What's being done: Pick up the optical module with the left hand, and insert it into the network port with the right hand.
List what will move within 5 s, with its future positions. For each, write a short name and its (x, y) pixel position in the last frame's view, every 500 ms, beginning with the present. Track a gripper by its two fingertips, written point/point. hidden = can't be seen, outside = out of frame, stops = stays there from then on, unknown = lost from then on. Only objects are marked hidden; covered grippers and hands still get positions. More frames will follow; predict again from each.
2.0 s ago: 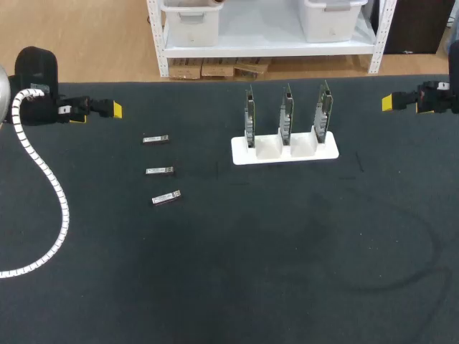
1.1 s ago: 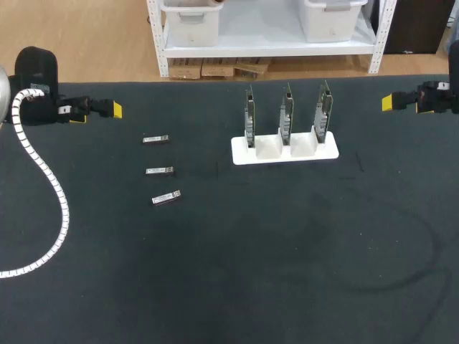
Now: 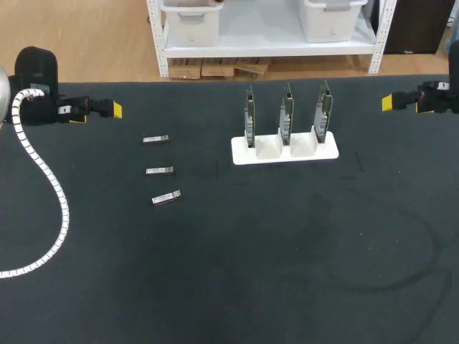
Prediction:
robot's left gripper: (84, 118)/(118, 114) (80, 112)/(110, 125) (98, 99)/(114, 124) (126, 105)/(133, 131) (138, 115)/(141, 142) (140, 112)/(145, 138) (141, 112)/(144, 140) (156, 123)/(155, 152) (151, 127)/(151, 155) (150, 133)/(152, 159) (148, 130)/(150, 156)

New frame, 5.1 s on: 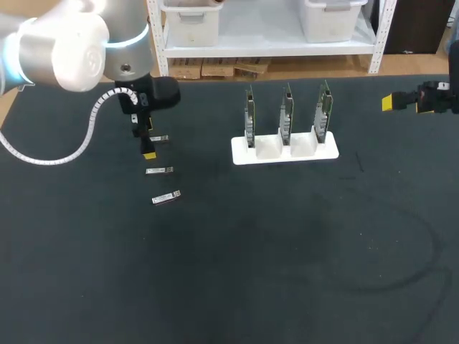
small silver optical module: (156, 139) (156, 139) (156, 139) (159, 130) (162, 121) (169, 104) (179, 81) (181, 82) (200, 67) (212, 63) (220, 60)
robot's left gripper: (148, 130)/(151, 156) (147, 132)/(151, 158) (150, 133)/(153, 157) (151, 144)/(151, 149) (157, 136)/(157, 140) (162, 95)/(162, 99) (177, 83)/(177, 88) (178, 85)/(178, 89) (197, 70)/(198, 74) (211, 66)/(211, 71) (219, 64)/(219, 68)

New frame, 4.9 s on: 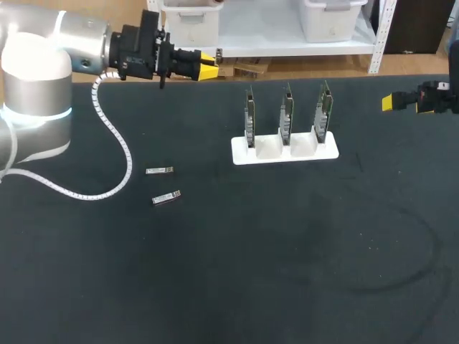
small silver optical module: (218, 61) (226, 55) (222, 52) (236, 65) (247, 74) (257, 74) (261, 76) (255, 81) (251, 79) stops
robot's left gripper: (217, 66)/(217, 70) (225, 61)/(224, 65) (221, 57)/(221, 62) (239, 72)/(240, 76) (244, 81)/(245, 85) (257, 77)/(258, 82) (261, 81)/(262, 85) (253, 87)/(253, 91) (250, 84)/(251, 89) stops

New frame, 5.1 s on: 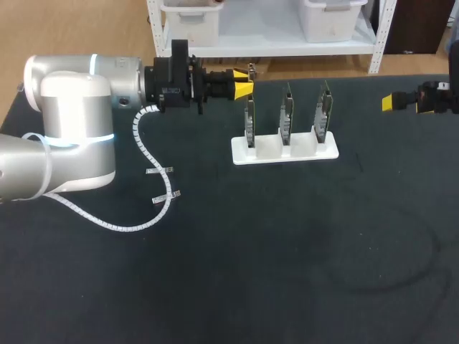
robot's right gripper: (385, 106)/(417, 109) (385, 106)/(417, 109) (385, 106)/(417, 109) (378, 86)/(409, 82) (354, 84)/(375, 68) (355, 78)/(368, 67) (338, 67)/(341, 49) (308, 74)/(313, 50) (283, 84)/(286, 55) (263, 80)/(262, 52) (253, 82)/(250, 56)

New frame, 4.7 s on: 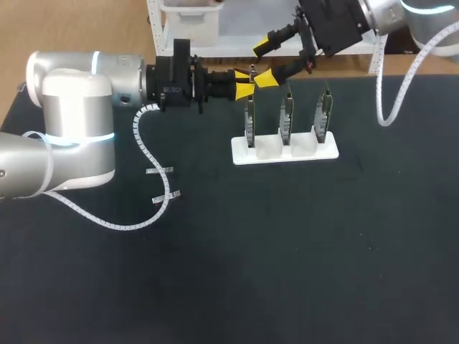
small silver optical module: (253, 77) (253, 77) (253, 77) (253, 77) (254, 77) (257, 78) (263, 78) (269, 78) (274, 77) stops
robot's left gripper: (252, 82)/(253, 87) (252, 82)/(253, 87) (252, 82)/(253, 87) (252, 82)/(253, 87) (253, 83)/(253, 87) (251, 74)/(254, 95) (251, 71)/(255, 101) (248, 68)/(252, 97) (241, 77)/(245, 104) (236, 85)/(241, 110) (237, 88)/(242, 112)
robot's right gripper: (257, 80)/(255, 53) (251, 83)/(248, 57) (250, 83)/(246, 58) (251, 79)/(249, 65) (252, 73)/(251, 69) (257, 71)/(257, 67) (264, 70)/(263, 66) (272, 69)/(271, 65) (275, 69)/(274, 65) stops

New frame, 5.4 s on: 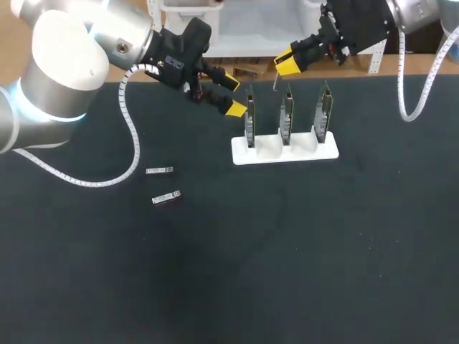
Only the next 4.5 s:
small silver optical module: (277, 78) (277, 78) (273, 79) (260, 80) (252, 82) (251, 83) stops
robot's right gripper: (278, 69)/(278, 64) (279, 69)/(278, 65) (277, 71)/(276, 67) (261, 73)/(259, 69) (246, 73)/(245, 69) (247, 74)/(245, 70) (250, 79)/(249, 75) stops

